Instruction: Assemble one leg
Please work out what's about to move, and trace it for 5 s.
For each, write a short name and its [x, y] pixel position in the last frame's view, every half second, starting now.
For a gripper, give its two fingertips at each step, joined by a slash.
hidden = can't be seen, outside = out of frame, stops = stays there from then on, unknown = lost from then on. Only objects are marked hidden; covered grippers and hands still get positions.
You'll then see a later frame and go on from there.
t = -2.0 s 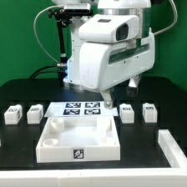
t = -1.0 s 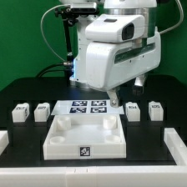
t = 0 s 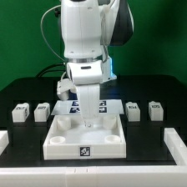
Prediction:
white square tabletop: [85, 136] [85, 136] [94, 138] [108, 142] [121, 145] [131, 149] [132, 150] stops
robot gripper: [89, 128]/[91, 113] [88, 127]/[89, 119] [95, 127]/[95, 123] [106, 130]/[105, 126] [116, 133]/[116, 128] [126, 138]/[125, 133] [128, 141]/[126, 132] [128, 144]/[125, 129] [129, 136]/[127, 120] [134, 119]/[142, 105] [143, 111]/[168, 100]

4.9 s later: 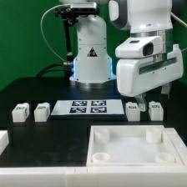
white table leg with tags: [156, 111] [156, 111] [156, 111] [156, 111] [156, 111] [156, 111] [157, 111] [155, 106] [152, 89] [151, 85] [152, 85]
robot gripper: [143, 111]/[165, 99] [144, 111]/[178, 104] [143, 107]/[177, 102] [145, 104]/[179, 101] [143, 108]/[178, 106] [142, 113]/[176, 111] [149, 115]/[166, 114] [148, 110]/[162, 110] [145, 89]/[161, 88] [143, 87]/[162, 84] [142, 83]/[163, 80]

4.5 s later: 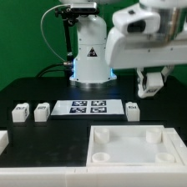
white table leg with tags: [151, 85] [152, 85] [153, 85] [156, 91] [166, 121] [168, 133] [167, 135] [166, 137] stops
robot gripper: [143, 87]/[162, 84] [142, 83]/[163, 80] [142, 79]/[165, 76] [144, 83]/[169, 79] [153, 113]/[179, 107] [155, 124]/[182, 118] [151, 128]/[184, 121] [147, 132]/[185, 124] [146, 132]/[185, 124] [145, 131]/[185, 122] [148, 131]/[184, 123]

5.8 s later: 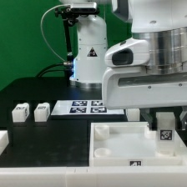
white square tabletop: [133, 146] [134, 150] stops
white table leg with tags: [166, 136] [169, 140] [171, 141] [168, 141] [168, 141] [169, 141] [170, 141] [170, 141] [168, 142] [168, 141] [169, 142]
robot gripper: [154, 130]/[179, 130] [154, 129]/[174, 134] [157, 127]/[167, 136] [151, 127]/[185, 138] [151, 129]/[185, 134] [153, 130]/[185, 131] [159, 128]/[180, 134] [164, 125]/[177, 138] [159, 126]/[183, 138] [151, 130]/[185, 134] [155, 133]/[183, 135]

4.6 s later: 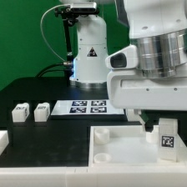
white table leg with tags: [168, 141] [170, 142] [171, 142] [170, 142] [167, 143] [167, 143] [169, 143] [170, 143] [169, 143] stops
robot gripper: [149, 131]/[185, 134] [156, 133]/[183, 135] [164, 132]/[176, 138] [166, 129]/[176, 142] [158, 129]/[184, 142] [150, 134]/[185, 138] [158, 133]/[178, 141] [167, 133]/[169, 143] [159, 134]/[176, 141] [151, 135]/[182, 138] [147, 136]/[185, 137]

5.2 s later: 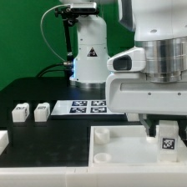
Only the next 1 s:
robot gripper: [152, 136]/[185, 138] [157, 133]/[178, 143] [167, 135]/[168, 145]

